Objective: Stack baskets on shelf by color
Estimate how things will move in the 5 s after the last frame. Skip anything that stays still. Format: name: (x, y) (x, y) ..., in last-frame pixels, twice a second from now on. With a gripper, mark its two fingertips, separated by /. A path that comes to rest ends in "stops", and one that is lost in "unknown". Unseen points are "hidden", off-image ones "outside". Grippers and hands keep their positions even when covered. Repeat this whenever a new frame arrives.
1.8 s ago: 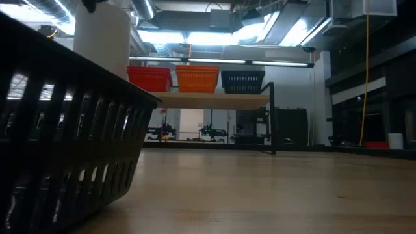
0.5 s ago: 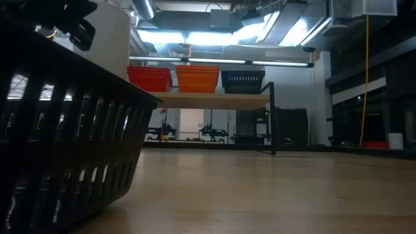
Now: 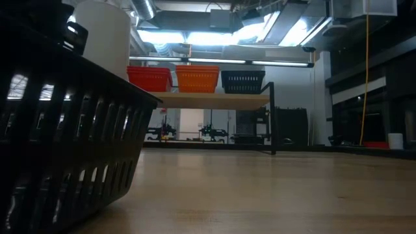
black slotted plastic basket: (65, 129) (65, 129) (65, 129) (65, 129) (65, 129) (65, 129) (71, 133) (81, 139) (154, 76) (228, 10) (241, 8)
left gripper: (80, 57)/(87, 32) (79, 65)/(86, 40) (79, 71)/(86, 46) stops
right gripper: outside outside (331, 20)/(345, 29) outside outside (116, 43)/(148, 57) (119, 70)/(146, 83) (123, 112)/(139, 121) outside outside outside

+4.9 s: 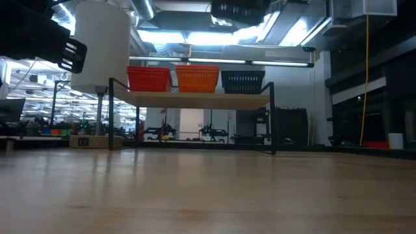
black slotted plastic basket: (240, 5) (242, 21) (243, 38) (245, 53) (248, 60) (250, 66) (248, 70) (246, 74) stops
right gripper: outside outside outside (247, 47)/(251, 49) (250, 53)/(254, 55) (252, 60)/(256, 62) (250, 57)/(253, 59) (248, 54)/(251, 57) (245, 50)/(248, 54) (250, 56)/(254, 59) (245, 52)/(249, 55)

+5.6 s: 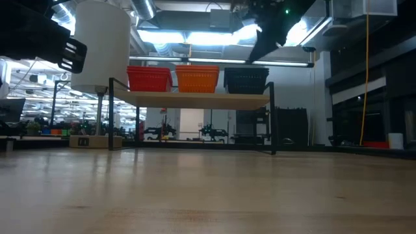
left gripper: (79, 72)/(86, 47) (81, 74)/(90, 49) (90, 82)/(109, 57) (89, 88)/(112, 72) (87, 79)/(109, 54) (86, 81)/(108, 57) (85, 84)/(108, 63) stops
right gripper: (247, 61)/(250, 64) (245, 16)/(252, 22) (260, 2)/(268, 6) outside outside outside outside (320, 45)/(328, 65) (321, 73)/(326, 91) (344, 71)/(349, 81) (352, 56)/(357, 69)

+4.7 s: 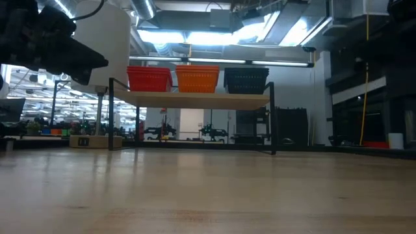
right gripper: (356, 64)/(361, 73) (350, 50)/(354, 66) (352, 44)/(352, 64) (347, 49)/(350, 67) (342, 53)/(348, 69) stops

